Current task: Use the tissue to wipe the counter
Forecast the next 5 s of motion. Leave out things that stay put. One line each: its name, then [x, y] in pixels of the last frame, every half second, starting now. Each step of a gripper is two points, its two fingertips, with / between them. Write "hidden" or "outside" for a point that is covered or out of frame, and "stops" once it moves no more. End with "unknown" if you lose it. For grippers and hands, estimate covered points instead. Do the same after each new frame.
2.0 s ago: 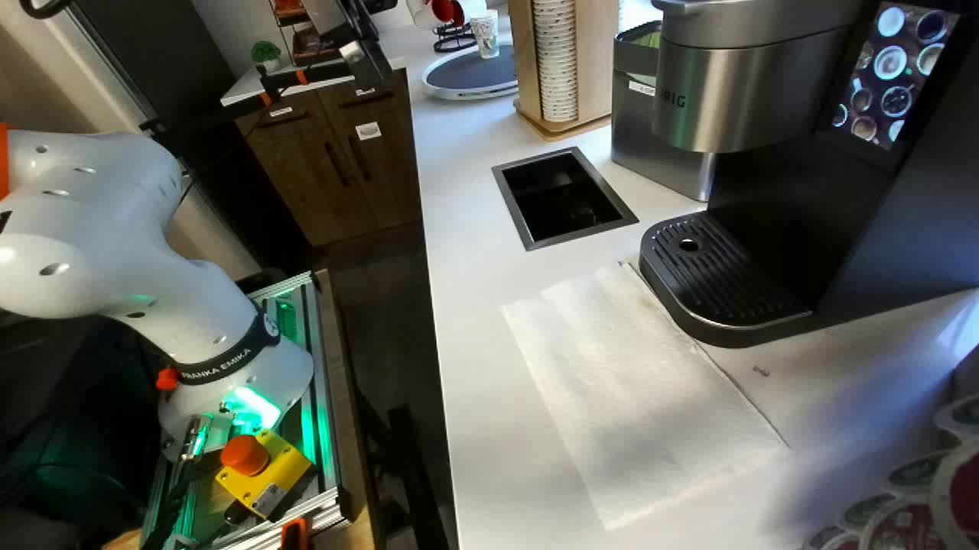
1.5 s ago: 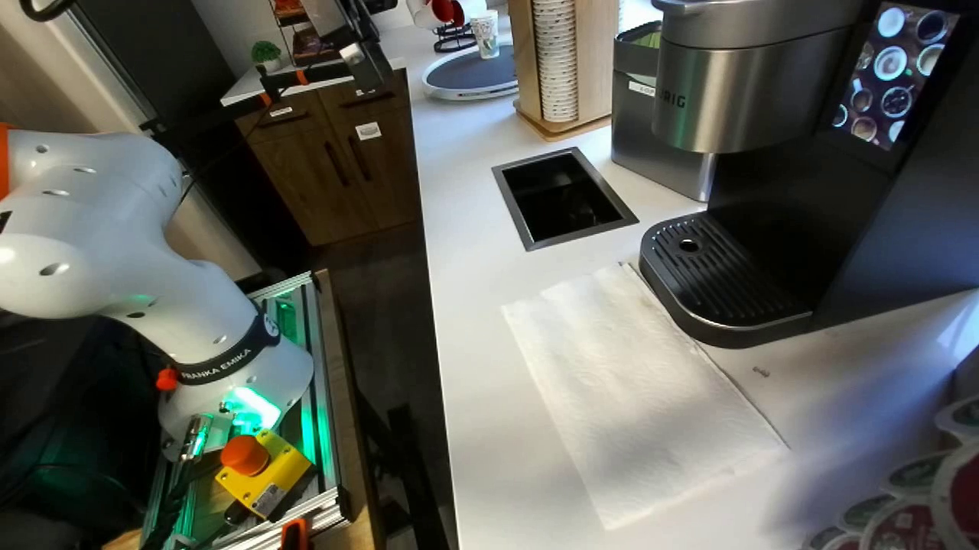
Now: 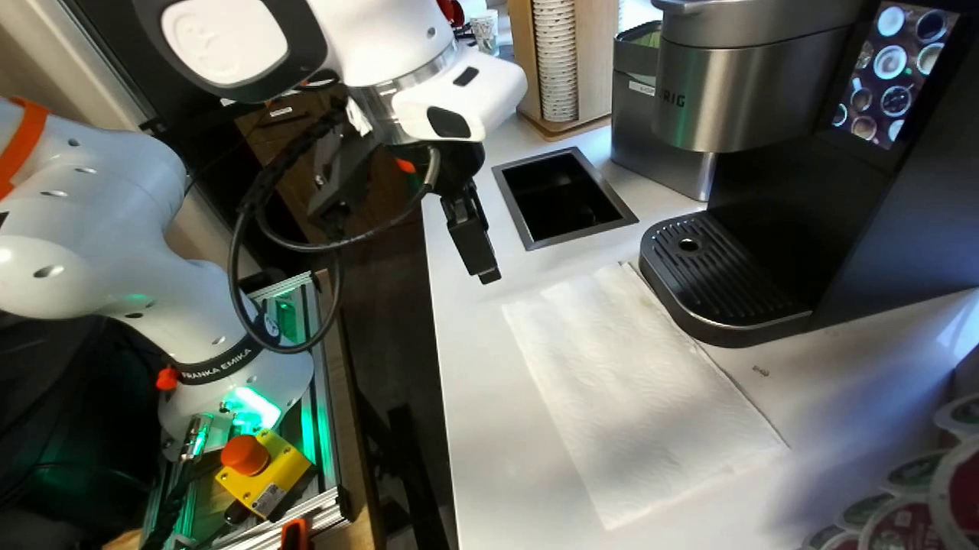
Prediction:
white paper tissue: [633, 388] [633, 388] [633, 388] [633, 388] [633, 387] [625, 378] [598, 359] [572, 325] [545, 290] [553, 306] [573, 341]
gripper: [492, 280]/[476, 229] [497, 291]/[486, 238] [555, 332]/[547, 270] [578, 362]/[573, 299] [576, 374]/[576, 311] [582, 365]/[581, 332] [551, 338]/[551, 332] [523, 304]/[523, 304] [494, 250]/[494, 250] [487, 246]/[487, 246] [535, 305]/[535, 305]

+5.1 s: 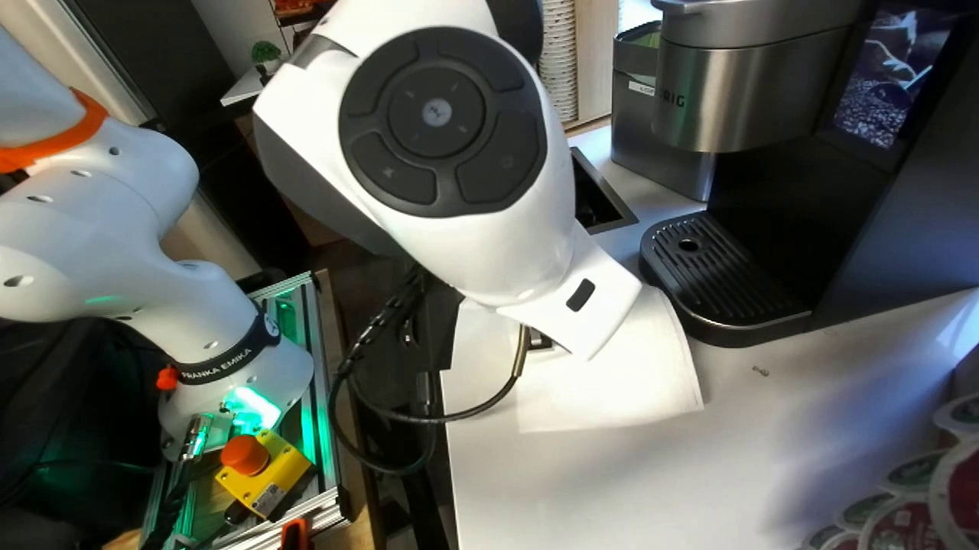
white paper tissue: [578, 350] [540, 289] [514, 256] [527, 290] [553, 344] [582, 396] [595, 386] [599, 347] [590, 310] [600, 352] [610, 382]
gripper: [535, 302]/[535, 302] [496, 250]/[496, 250] [450, 219]/[450, 219] [468, 259]/[468, 259] [494, 307]/[494, 307] [538, 363]/[538, 363] [568, 407]/[568, 407] [560, 366]/[560, 366] [546, 306]/[546, 306] [561, 347]/[561, 347] [567, 372]/[567, 372]

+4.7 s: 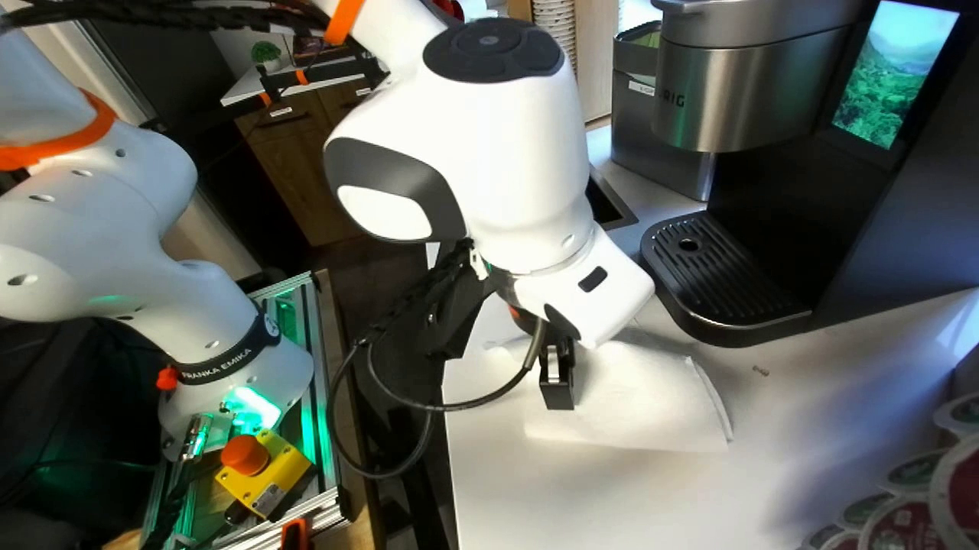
white paper tissue: [603, 382] [614, 378] [620, 315] [620, 272] [613, 296] [621, 332] [625, 300] [614, 269] [608, 289] [613, 366] [652, 421]
gripper: [564, 369]/[564, 369] [571, 352]/[571, 352] [582, 279]/[582, 279] [574, 259]/[574, 259] [545, 291]/[545, 291] [561, 333]/[561, 333] [592, 299]/[592, 299] [583, 264]/[583, 264] [554, 291]/[554, 291] [546, 354]/[546, 354] [584, 384]/[584, 384]

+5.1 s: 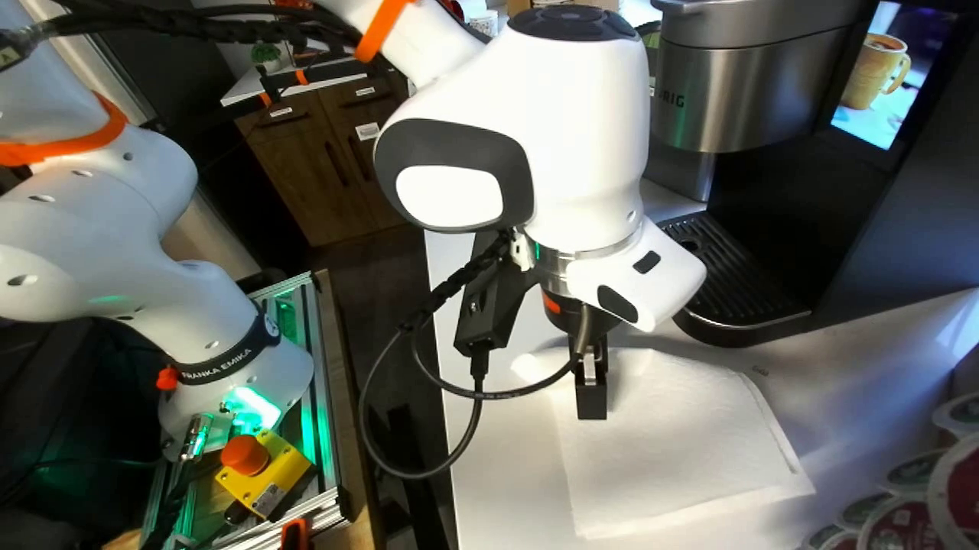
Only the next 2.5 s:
white paper tissue: [658, 428] [637, 376] [616, 325] [607, 321] [591, 370] [584, 387]
gripper: [589, 385]/[589, 385] [575, 338]/[575, 338] [552, 284]/[552, 284] [551, 284]/[543, 265] [554, 282]/[534, 237] [547, 275]/[528, 226]

